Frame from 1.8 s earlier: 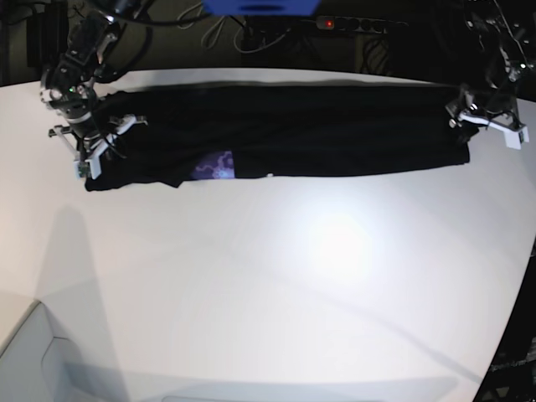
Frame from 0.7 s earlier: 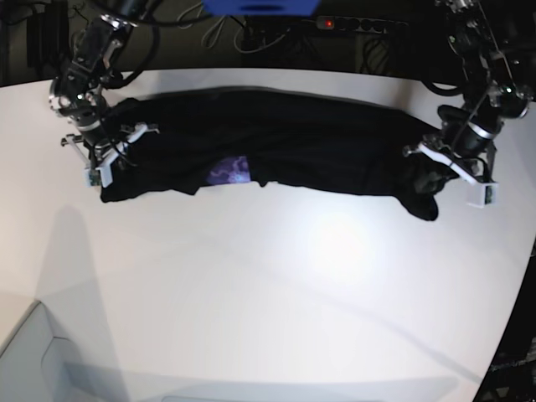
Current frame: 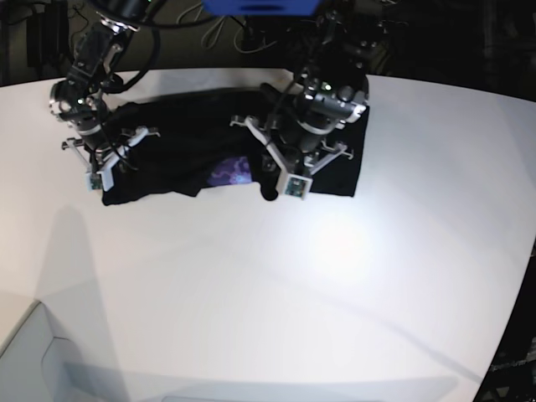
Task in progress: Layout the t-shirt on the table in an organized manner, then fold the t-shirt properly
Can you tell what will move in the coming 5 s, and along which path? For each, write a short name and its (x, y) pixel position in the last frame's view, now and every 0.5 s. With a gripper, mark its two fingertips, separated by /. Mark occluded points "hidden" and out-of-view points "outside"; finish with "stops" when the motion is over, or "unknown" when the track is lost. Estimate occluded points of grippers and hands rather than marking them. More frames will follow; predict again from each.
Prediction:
black printed t-shirt: (235, 143) (234, 144) (229, 147) (227, 146) (226, 146) (227, 146) (228, 147) (230, 148) (227, 149) (247, 152) (283, 156)
robot's left gripper: (272, 170)/(267, 169) (257, 176)/(252, 175) (234, 175)/(229, 173) (244, 184)/(215, 173) (326, 195)/(302, 191) (355, 178)/(337, 179) (365, 175)/(348, 176) (381, 171)/(364, 173) (381, 164)/(363, 165) (387, 169)/(369, 170) (416, 150)/(407, 152)
robot's right gripper: (130, 167)/(129, 168) (130, 168)/(129, 168) (130, 167)/(129, 167) (130, 167)/(129, 167) (130, 168)/(128, 168) (131, 173)/(100, 177) (140, 161)/(107, 165) (138, 159)/(107, 160) (124, 157)/(120, 158) (166, 172)/(162, 174) (230, 171)/(225, 174)

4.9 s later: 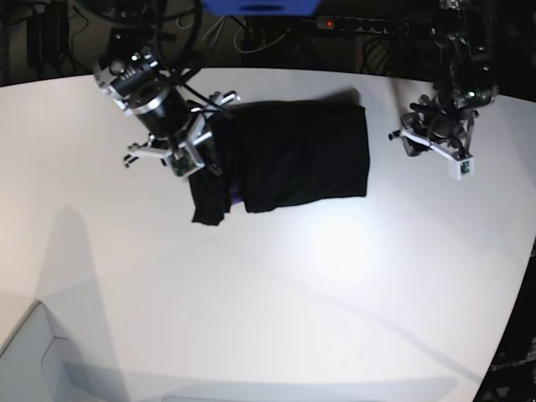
black printed t-shirt: (278, 156) (301, 158) (318, 160) (327, 161) (337, 158) (337, 157) stops
robot's left gripper: (423, 152)/(408, 155) (404, 154)/(404, 154) (399, 155)/(399, 155) (399, 154)/(399, 154) (401, 150)/(401, 150) (403, 150)/(403, 150) (403, 150)/(403, 150) (414, 141)/(414, 141) (416, 140)/(416, 140) (417, 147)/(386, 159) (395, 138)/(361, 155)
robot's right gripper: (217, 174)/(212, 177) (270, 170)/(265, 173) (301, 192)/(297, 195) (352, 167)/(350, 172) (376, 152)/(375, 157) (384, 144)/(381, 155) (406, 125)/(400, 151) (417, 142)/(403, 180) (327, 165)/(308, 196) (286, 178)/(263, 207) (281, 179)/(259, 207)

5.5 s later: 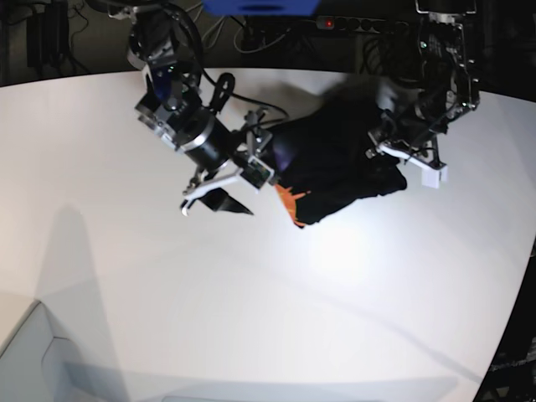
black printed t-shirt: (335, 159) (316, 163) (275, 169) (232, 175) (227, 179) stops
robot's left gripper: (374, 155)/(359, 162) (354, 167)/(349, 168) (305, 208)/(300, 203) (218, 204)/(218, 197) (213, 199)/(215, 192) (210, 243)/(215, 217) (356, 338)/(340, 313) (512, 239)/(490, 225) (511, 209)/(490, 194) (514, 207)/(492, 193) (530, 199)/(508, 187)
robot's right gripper: (275, 183)/(252, 211) (245, 207)/(217, 232) (147, 209)/(116, 225) (91, 178)/(60, 187) (84, 169)/(53, 175) (89, 168)/(58, 174) (120, 198)/(118, 198) (240, 168)/(238, 169) (245, 142)/(243, 142) (263, 146)/(261, 147) (271, 136)/(269, 137)

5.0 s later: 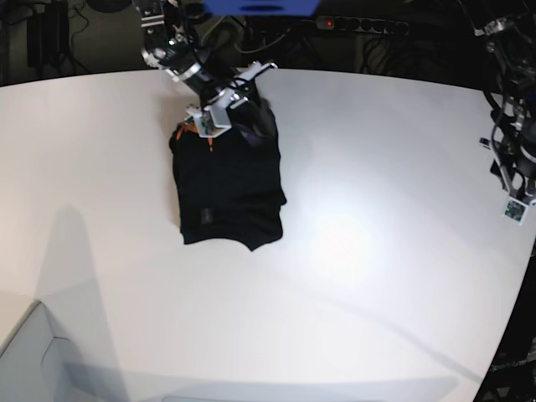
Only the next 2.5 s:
robot's left gripper: (530, 199)/(508, 187) (528, 195)/(506, 183) outside/(517, 160) (518, 79)/(518, 79) (427, 23)/(427, 23) (368, 3)/(368, 3)
robot's right gripper: (271, 136)/(269, 137) (216, 167)/(214, 167) (203, 180)/(201, 181) (122, 116)/(119, 116) (102, 36)/(100, 36) (144, 14)/(143, 13)

